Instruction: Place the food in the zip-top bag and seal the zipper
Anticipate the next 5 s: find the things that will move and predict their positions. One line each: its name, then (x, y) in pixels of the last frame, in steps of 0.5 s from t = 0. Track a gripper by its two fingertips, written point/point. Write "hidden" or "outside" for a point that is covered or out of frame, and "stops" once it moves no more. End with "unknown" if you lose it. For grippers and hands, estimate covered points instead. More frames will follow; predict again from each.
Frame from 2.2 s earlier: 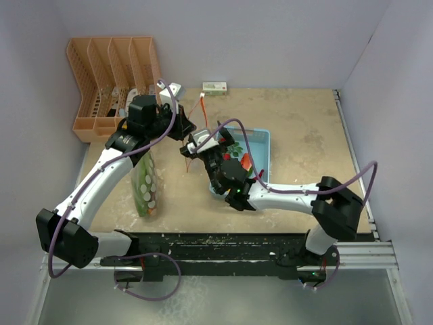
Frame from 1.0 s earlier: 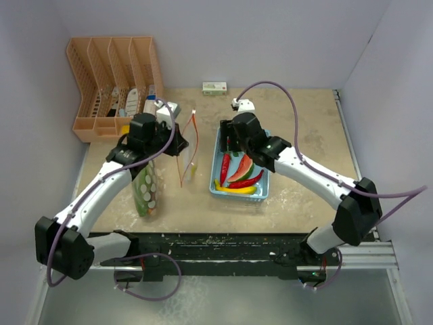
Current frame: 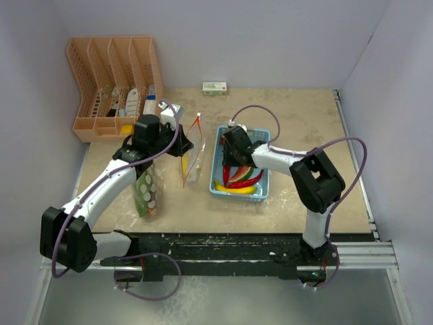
red chili pepper: (226, 170) (210, 164) (194, 159) (192, 159) (190, 160) stops
watermelon slice: (242, 171) (242, 171) (242, 171) (242, 171) (242, 171) (242, 170) (243, 169) (243, 170) (240, 162) (210, 151) (195, 150)
robot's right gripper: (224, 163)/(230, 163) (223, 135)/(228, 134) (187, 146)/(191, 144) (195, 139)/(200, 139) (195, 132)/(213, 133) (213, 134)/(233, 134) (234, 161)/(255, 164) (240, 166)/(251, 167) (244, 148)/(256, 150) (209, 139)/(218, 135) (190, 147)/(196, 141)

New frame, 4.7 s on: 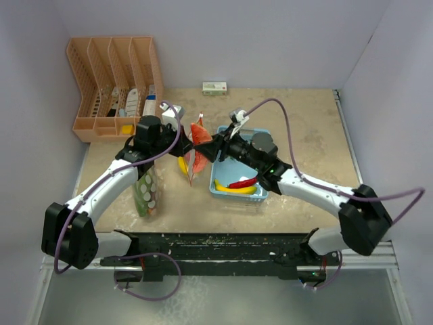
clear zip-top bag with orange zipper: (193, 151) (191, 152) (187, 153) (183, 159) (186, 160) (191, 156) (197, 151) (196, 150) (193, 150) (187, 149) (181, 148)
yellow banana: (186, 167) (184, 168) (180, 171) (177, 179) (181, 184) (184, 175) hidden (199, 171) (195, 170) (189, 168) (183, 167)
red chili pepper: (189, 162) (187, 162) (181, 163) (173, 169) (178, 175) (183, 165) hidden (199, 163) (195, 162) (187, 160) (179, 158)
watermelon slice: (200, 147) (194, 149) (195, 148) (199, 144) (202, 146) (202, 149) (200, 150) (199, 151) (195, 150) (187, 147) (180, 144)
robot's left gripper: (195, 145)/(195, 145) (196, 144)/(196, 144) (191, 144)/(191, 144) (197, 147)/(197, 147) (198, 149)/(198, 149) (197, 142)/(197, 142) (196, 141)/(196, 141) (195, 142)/(195, 142) (195, 142)/(195, 142) (177, 149)/(177, 149) (158, 136)/(158, 136)
robot's right gripper: (196, 145)/(203, 139) (190, 144)/(197, 139) (192, 141)/(200, 138) (195, 144)/(206, 141) (200, 151)/(212, 148) (192, 165)/(207, 156) (199, 154)/(219, 145) (203, 157)/(217, 151) (198, 149)/(205, 146) (220, 147)/(227, 146) (206, 145)/(212, 143)

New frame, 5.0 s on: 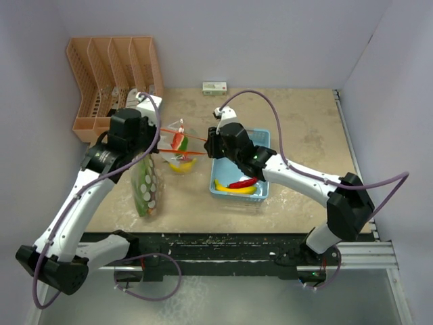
clear zip-top bag with orange zipper: (181, 148) (185, 153) (190, 159) stops
yellow banana: (183, 167) (186, 172) (184, 176) stops
red chili pepper: (179, 158) (186, 165) (185, 168) stops
watermelon slice: (180, 144) (185, 150) (189, 154) (190, 154) (190, 154) (190, 154) (190, 155) stops
cherry tomato sprig with green leaves: hidden hidden (229, 148) (229, 148) (231, 147) (237, 145) (215, 151) (202, 157) (198, 159) stops
robot's left gripper: (159, 136)/(159, 136) (183, 158)/(183, 158) (187, 154)/(187, 154) stops
robot's right gripper: (207, 145)/(212, 143) (200, 152)/(212, 147) (221, 139)/(235, 137) (228, 145)/(245, 143) (229, 148)/(237, 146) (238, 146)/(238, 146) (221, 135)/(221, 135) (201, 155)/(201, 155) (191, 158)/(202, 153) (215, 164)/(235, 160) (231, 182)/(253, 178)

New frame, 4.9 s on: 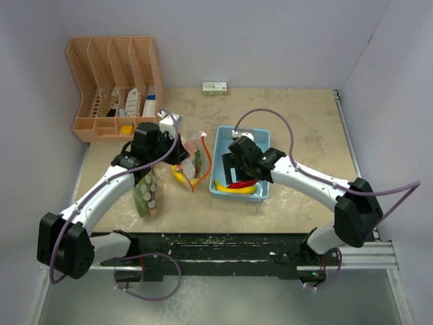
watermelon slice: (192, 157) (192, 157) (192, 157) (192, 157) (192, 157) (191, 158) (180, 165) (174, 168) stops
cherry tomato sprig with green leaves: (197, 161) (197, 161) (197, 161) (197, 161) (196, 161) (196, 162) (193, 168) (193, 171) stops
red chili pepper: (246, 181) (244, 181) (240, 173) (227, 169) (214, 165) (202, 167) (196, 159) (198, 160) (197, 163) stops
yellow banana: (235, 189) (235, 189) (235, 189) (236, 189) (237, 189) (237, 189) (237, 189) (237, 189) (237, 189) (240, 188) (244, 186)
robot's right gripper: (229, 179)/(251, 175) (233, 184)/(254, 181) (230, 173)/(250, 172) (239, 168)/(240, 168) (219, 158)/(220, 158) (201, 176)/(202, 175) (190, 151)/(192, 151) (186, 162)/(204, 160) (211, 162)/(233, 158) (224, 188)/(245, 180) (221, 191)/(239, 183)

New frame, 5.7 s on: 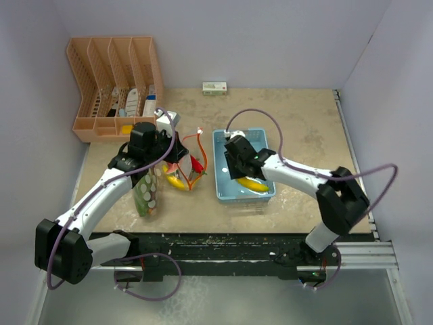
clear zip-top bag with orange zipper: (185, 162) (185, 162) (189, 163) (192, 162) (193, 159) (192, 156) (191, 152) (195, 154) (198, 155) stops
yellow banana: (175, 180) (175, 180) (181, 183) (187, 183) (189, 181) (187, 177) (190, 176) (200, 176) (207, 176) stops
watermelon slice: (173, 169) (173, 169) (178, 170) (183, 170) (184, 168) (183, 165) (185, 165) (195, 169) (201, 171) stops
cherry tomato sprig with green leaves: (192, 173) (192, 173) (195, 175) hidden hidden hidden (195, 166) (199, 172) (202, 176) stops
red chili pepper: (196, 164) (196, 164) (198, 167) (199, 169) (198, 166) (196, 160) (192, 156) (194, 155) stops
yellow banana: (250, 183) (219, 148) (199, 155) (198, 160) (200, 160) (199, 156) (195, 154) (199, 155) (202, 156) (201, 154) (201, 152)
robot's left gripper: (188, 151)/(188, 151) (188, 151)/(188, 151) (191, 152)/(191, 152) (191, 146)/(191, 146) (194, 145)/(194, 145) (193, 142)/(193, 142) (180, 145)/(180, 145) (183, 148)/(183, 148) (187, 144)/(187, 144) (190, 145)/(190, 145) (191, 145)/(191, 145)
robot's right gripper: (232, 172)/(239, 170) (213, 145)/(218, 141) (191, 156)/(192, 151) (194, 151)/(198, 144) (197, 157)/(211, 143) (206, 161)/(214, 157) (198, 137)/(198, 137) (196, 164)/(206, 158) (186, 126)/(198, 121) (184, 122)/(196, 120) (179, 122)/(190, 121)

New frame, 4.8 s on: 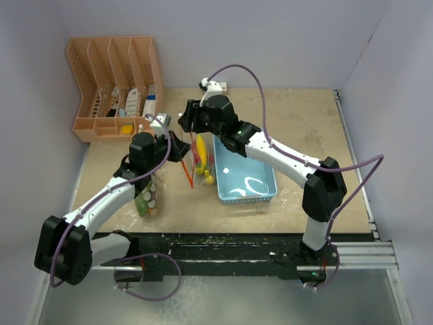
clear zip-top bag with orange zipper: (199, 156) (201, 154) (203, 153) (204, 158) (204, 164) (205, 169) (205, 174) (205, 175) (204, 175) (196, 176) (187, 177)
yellow banana: (208, 176) (209, 174) (210, 173) (210, 176) (210, 180) (209, 184) (209, 188) (208, 189) (208, 189) (200, 190) (190, 191)
watermelon slice: (202, 171) (200, 167) (198, 163) (195, 169) (191, 176) (187, 183) (184, 189) (183, 190) (183, 190) (174, 192) (163, 195)
cherry tomato sprig with green leaves: (202, 177) hidden hidden hidden hidden hidden (206, 180) (206, 181) (205, 182) (197, 183) (186, 184)
red chili pepper: (196, 156) (197, 156) (197, 156) (195, 163) (194, 170) (193, 178) (191, 184) (191, 186) (190, 187) (182, 188) (172, 189)
yellow banana: (201, 153) (202, 150) (204, 147) (201, 154) (198, 162) (195, 170) (192, 176) (191, 177) (190, 178) (182, 179) (171, 181)
robot's left gripper: (191, 145)/(191, 145) (191, 144)/(191, 144) (164, 131)/(186, 141) (157, 133)/(177, 156) (171, 139)/(183, 159) (187, 146)/(192, 160) (194, 153)/(194, 153) (194, 155)/(194, 155) (194, 156)/(194, 156) (194, 155)/(194, 155) (185, 152)/(185, 152)
robot's right gripper: (179, 120)/(191, 119) (185, 121)/(185, 121) (196, 116)/(196, 116) (189, 124)/(189, 124) (190, 147)/(190, 147) (190, 151)/(190, 151) (189, 151)/(187, 145) (192, 150)/(191, 141) (187, 154)/(185, 144) (185, 149)/(185, 148) (186, 145)/(186, 144)

